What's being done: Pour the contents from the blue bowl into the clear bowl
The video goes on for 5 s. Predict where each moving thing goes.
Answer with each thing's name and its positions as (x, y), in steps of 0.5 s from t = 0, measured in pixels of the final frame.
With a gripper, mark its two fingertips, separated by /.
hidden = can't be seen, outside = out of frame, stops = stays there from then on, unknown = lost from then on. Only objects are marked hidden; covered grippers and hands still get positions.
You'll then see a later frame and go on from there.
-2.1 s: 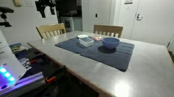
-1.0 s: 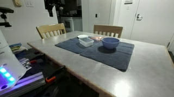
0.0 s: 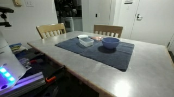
gripper: (74, 16)/(65, 17) (76, 16)/(67, 17) (81, 16)/(71, 17) (92, 17)/(81, 17) (96, 18)/(85, 18) (99, 18)/(88, 17) (108, 17)/(97, 16) (118, 21)/(106, 20) (124, 30)/(112, 28) (120, 34)/(109, 31) (119, 39)/(109, 35)

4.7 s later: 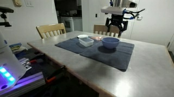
gripper: (119, 36)/(109, 32) (119, 41)/(109, 37) (118, 43)/(109, 39) (119, 45)/(110, 40) (119, 43)/(111, 39) (118, 45)/(111, 41) (118, 46)/(112, 41) (116, 49)/(110, 44) (115, 49)/(111, 45) (114, 47)/(113, 47) (114, 47)/(113, 46)

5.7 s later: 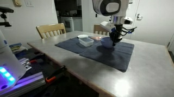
blue bowl: (109, 42) (107, 39) (105, 36) (103, 32) (101, 30) (100, 29) (100, 29) (98, 30) (97, 31) (94, 30) (91, 31)
gripper: (114, 46)/(113, 45) (115, 42)/(115, 42) (113, 39)/(112, 38) (109, 34)/(108, 34) (106, 31)/(106, 30) (106, 31)/(106, 31) (105, 31)/(105, 31) (103, 31)/(103, 31) (103, 30)/(103, 30) (99, 29)/(99, 29) (96, 30)/(95, 30)

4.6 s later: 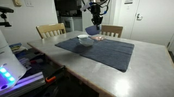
blue bowl: (93, 30) (91, 31) (88, 32) (87, 32) stops
gripper: (98, 30)/(98, 30) (95, 30)/(95, 30) (92, 31)/(92, 31) (91, 31)/(90, 31) (90, 31)/(90, 31) (90, 30)/(89, 30) (89, 30)/(89, 30) (89, 30)/(89, 30) (89, 29)/(89, 29) (90, 29)/(89, 29) (92, 29)/(91, 29)

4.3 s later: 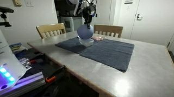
gripper: (89, 29)/(89, 29) (91, 29)/(90, 29) (92, 28)/(92, 28) (91, 27)/(91, 28) (90, 27)/(89, 27) (89, 27)/(89, 27) (89, 27)/(89, 27) (89, 27)/(88, 27) (89, 27)/(88, 27) (90, 26)/(90, 26) (93, 24)/(92, 24)

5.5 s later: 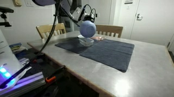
blue bowl: (88, 29) (88, 28) (87, 28) (86, 28) (86, 27) (86, 27) (85, 27) stops
gripper: (93, 22)/(92, 23) (92, 22)/(92, 22) (91, 21)/(91, 22) (91, 20)/(91, 21) (91, 20)/(91, 21) (90, 20)/(90, 21) (90, 20)/(90, 20) (90, 20)/(90, 21) (90, 21)/(89, 21) (90, 20)/(90, 20) (91, 19)/(90, 20)

